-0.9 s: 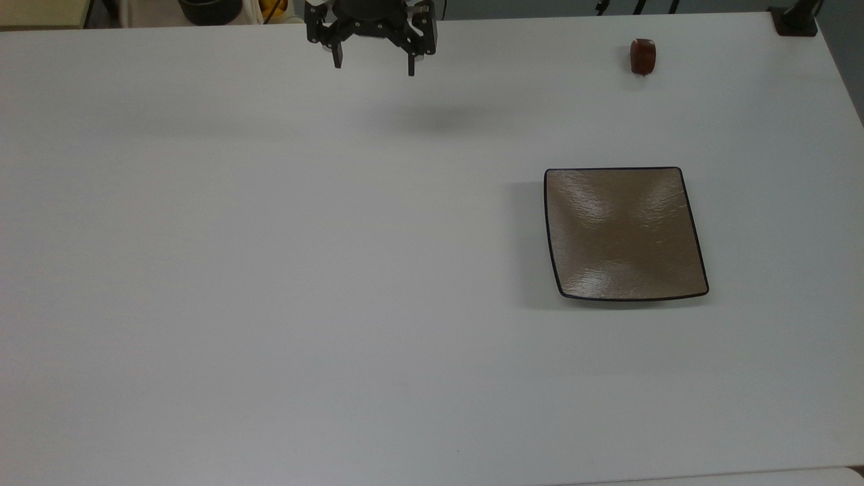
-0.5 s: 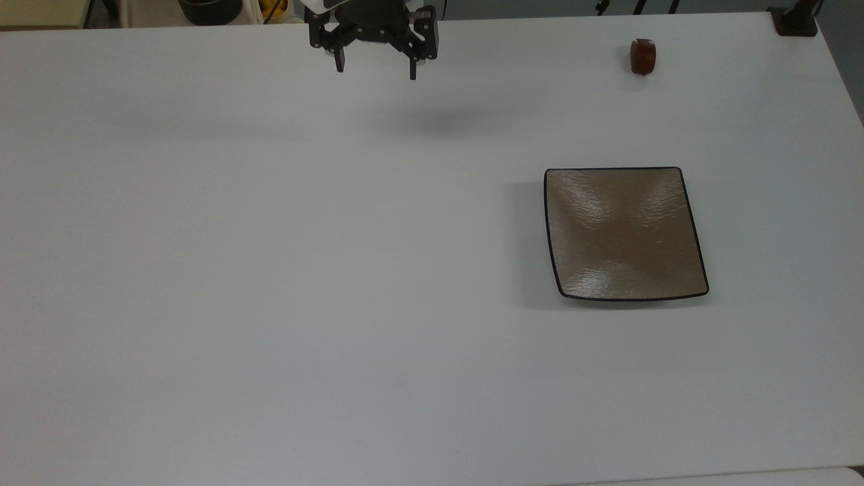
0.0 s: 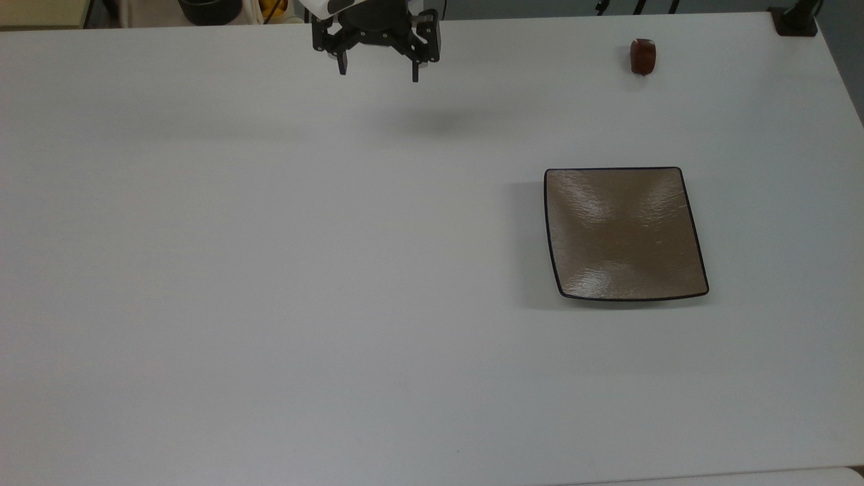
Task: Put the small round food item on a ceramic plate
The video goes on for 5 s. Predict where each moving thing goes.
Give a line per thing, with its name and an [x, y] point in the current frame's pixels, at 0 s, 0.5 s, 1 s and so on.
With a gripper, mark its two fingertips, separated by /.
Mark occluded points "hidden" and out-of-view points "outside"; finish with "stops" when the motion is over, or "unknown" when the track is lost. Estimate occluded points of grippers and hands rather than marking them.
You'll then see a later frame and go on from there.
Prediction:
small reddish-brown food item: [643, 57] [643, 57] [643, 57] [643, 57] [643, 57] [643, 57] [643, 57] [643, 57] [650, 60] [660, 74] [669, 104]
gripper: [347, 70]/[413, 77] [382, 89]/[447, 91] [516, 71]/[575, 70] [598, 43]/[657, 36] [637, 27]/[695, 18] [647, 30]/[698, 18] [636, 44]/[685, 34] [629, 62]/[675, 52] [642, 67]/[657, 64] [653, 74]/[662, 73] [668, 110]/[676, 108]

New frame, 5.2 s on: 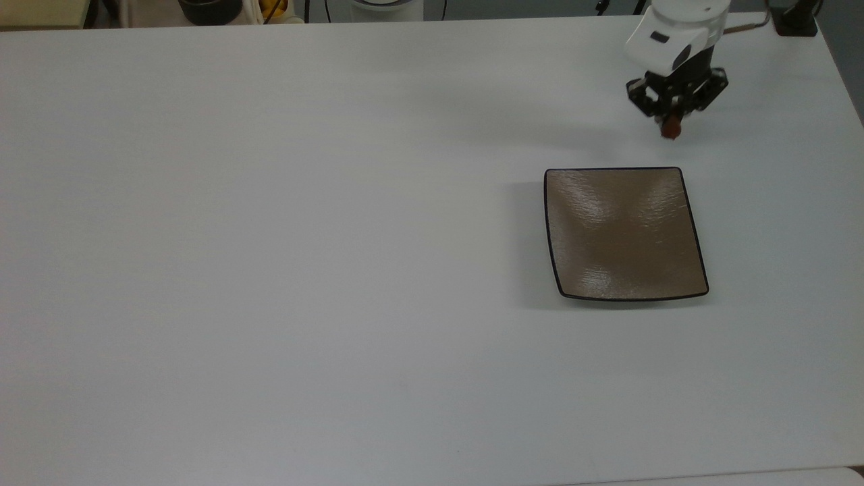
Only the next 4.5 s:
small reddish-brown food item: [671, 122] [640, 174] [624, 243] stops
gripper: [665, 129]/[674, 128] [631, 181]/[645, 181] [580, 217]/[637, 220] [557, 218]/[621, 224] [518, 142]/[579, 143] [442, 87]/[504, 93] [381, 59]/[448, 65] [321, 55]/[389, 63] [300, 54]/[369, 64] [302, 55]/[371, 66]

